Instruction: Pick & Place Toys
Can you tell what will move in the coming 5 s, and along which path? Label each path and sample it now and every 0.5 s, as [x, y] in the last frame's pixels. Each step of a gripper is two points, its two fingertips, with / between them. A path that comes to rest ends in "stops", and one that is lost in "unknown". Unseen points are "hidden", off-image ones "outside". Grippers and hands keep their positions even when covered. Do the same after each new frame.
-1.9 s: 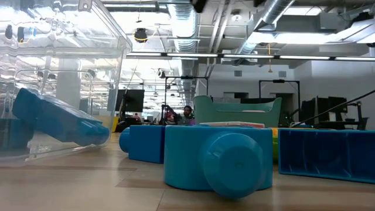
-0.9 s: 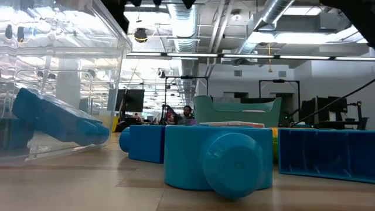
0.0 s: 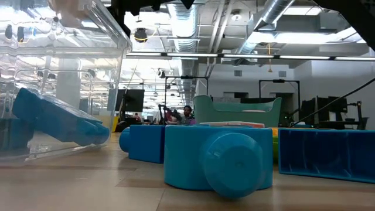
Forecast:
light orange toy block: [69, 9] [34, 97] [33, 138] stops
robot's right gripper: outside/[61, 17] outside/[65, 23] outside/[77, 30] outside/[116, 12] outside/[135, 17] outside/[165, 32] [209, 14]/[216, 37] [270, 48]/[274, 64] [298, 62]/[300, 76] [299, 86]/[294, 96] [307, 93]/[276, 90]

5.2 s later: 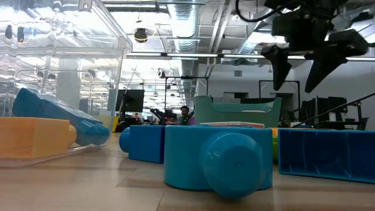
yellow-orange toy block: [287, 133] [287, 133] [287, 133] [287, 133] [287, 133] [287, 133] [286, 132] [268, 114] [208, 33] [197, 2] [198, 0]
robot's right gripper: [304, 93]/[275, 91] [291, 92]/[262, 86] [290, 88]/[265, 88] [304, 94]/[265, 90] [322, 122]/[276, 113] [315, 135]/[272, 126] [312, 147]/[276, 140] [281, 122]/[260, 120] [209, 40]/[204, 42] outside outside

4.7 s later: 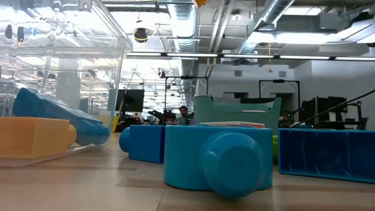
yellow-orange toy block: [197, 0] [199, 0] [200, 0] [202, 0] [200, 1] [187, 1] hidden hidden hidden [1, 45] [3, 59]

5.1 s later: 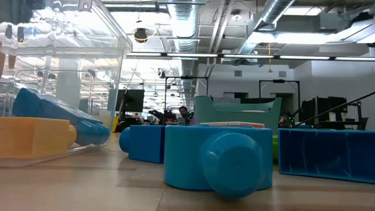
yellow-orange toy block: [4, 63] hidden hidden hidden hidden hidden hidden hidden hidden [1, 82] hidden
long teal toy block: [60, 119] [60, 119] [58, 119] [55, 119] [52, 118] [52, 118] [52, 118] [52, 118] [53, 118] [56, 119] [60, 119]
robot's left gripper: outside outside outside outside outside [4, 27]/[23, 18] outside outside outside outside outside

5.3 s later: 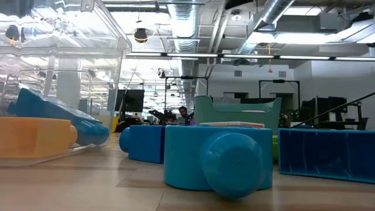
pink and white card box: [232, 125] [232, 125] [232, 125] [232, 125] [232, 125] [232, 125] [232, 125] [237, 125] [243, 127] [247, 128] [247, 128]
robot's left gripper: outside [66, 40]/[66, 40] outside outside outside outside outside outside outside outside outside
robot's right gripper: outside/[225, 9] [232, 7]/[240, 17] [249, 29]/[260, 41] [237, 64]/[254, 80] [237, 115]/[257, 127] [223, 116]/[244, 130] [215, 111]/[238, 129] [202, 122]/[227, 139] [203, 127]/[224, 145] [202, 82]/[218, 103] [241, 85]/[266, 105]

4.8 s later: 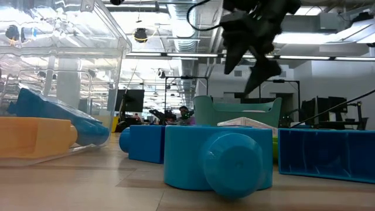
pink and white card box: [247, 128] [247, 128] [247, 128] [247, 128] [247, 128] [247, 128] [247, 128] [245, 128] [242, 129] [240, 124] [233, 91]
robot's right gripper: [227, 74]/[246, 93] [251, 83]/[280, 110] [249, 74]/[271, 105] [283, 84]/[282, 99] [289, 93]/[271, 85] [270, 133]/[261, 113] [261, 133]/[256, 114] [261, 137]/[256, 118] [255, 146]/[252, 125] [256, 135]/[255, 129] [244, 93]/[244, 91]

